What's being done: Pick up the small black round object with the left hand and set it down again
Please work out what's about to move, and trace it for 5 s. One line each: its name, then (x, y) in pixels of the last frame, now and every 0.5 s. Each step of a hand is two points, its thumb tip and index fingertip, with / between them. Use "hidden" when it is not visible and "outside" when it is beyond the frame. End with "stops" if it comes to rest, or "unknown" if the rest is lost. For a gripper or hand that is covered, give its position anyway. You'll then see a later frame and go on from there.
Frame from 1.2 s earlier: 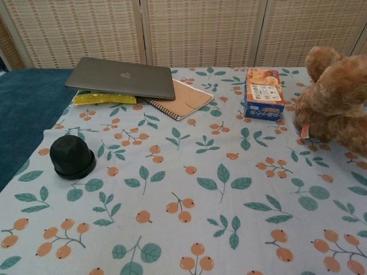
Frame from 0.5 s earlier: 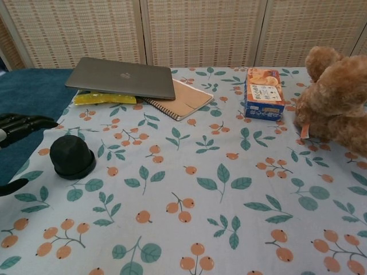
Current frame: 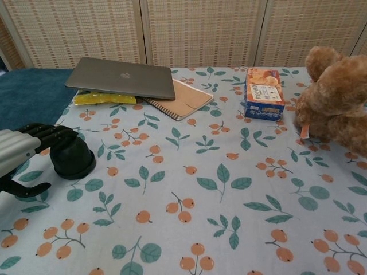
black dice cup: (71, 156) (73, 155) (75, 153) (76, 149) (67, 127) (52, 94) (38, 78) (39, 98) (36, 112) (56, 117) (57, 131)
black round base tray: (75, 164) (76, 164) (77, 162) (77, 158) (72, 134) (60, 95) (37, 67) (45, 101) (39, 120) (60, 126) (59, 139)
left robot hand: (49, 185)/(77, 133) (61, 186)/(88, 135) (70, 182)/(95, 133) (72, 175)/(95, 130) (66, 146)/(80, 107) (53, 101)/(61, 79) (32, 70)/(59, 81) (41, 123)/(48, 79) (33, 134)/(57, 93) (53, 142)/(74, 97) (54, 153)/(77, 106)

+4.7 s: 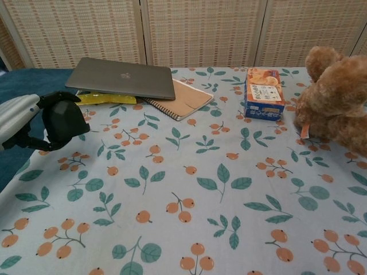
black dice cup: (63, 121) (53, 137) (56, 140) (48, 145) (46, 149) (44, 150) (43, 149) (43, 148) (45, 136) (25, 126) (14, 131)
black round base tray: (68, 129) (53, 145) (56, 148) (49, 153) (49, 157) (49, 159) (48, 158) (49, 157) (52, 155) stops
left robot hand: (61, 146)/(80, 101) (49, 158)/(75, 110) (53, 161)/(79, 115) (44, 168)/(70, 123) (41, 169)/(68, 123) (37, 166)/(66, 118) (32, 161)/(60, 124) (30, 160)/(57, 130) (32, 149)/(56, 118) (14, 138)/(33, 107) (0, 142)/(20, 104)

